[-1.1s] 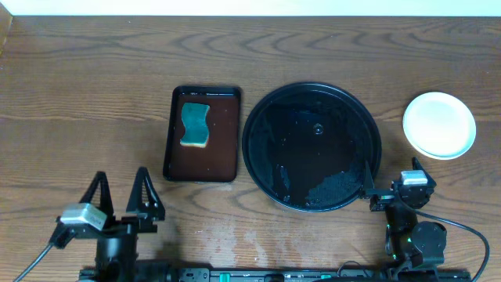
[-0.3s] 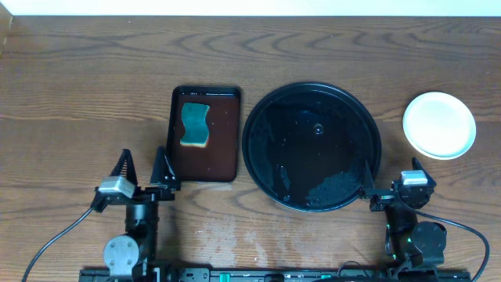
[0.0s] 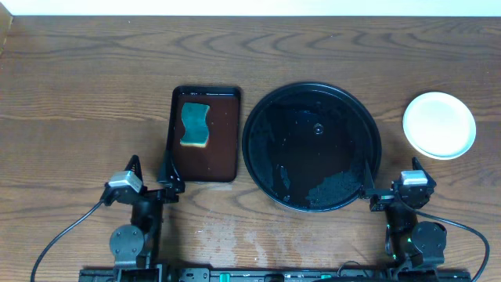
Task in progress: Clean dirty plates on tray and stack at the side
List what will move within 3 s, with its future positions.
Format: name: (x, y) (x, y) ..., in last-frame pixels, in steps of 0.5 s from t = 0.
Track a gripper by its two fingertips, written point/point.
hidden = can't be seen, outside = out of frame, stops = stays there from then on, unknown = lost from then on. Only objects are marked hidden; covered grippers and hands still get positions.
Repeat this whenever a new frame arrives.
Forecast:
robot's left gripper: (135, 157)/(166, 152) (139, 162)/(173, 160) stops

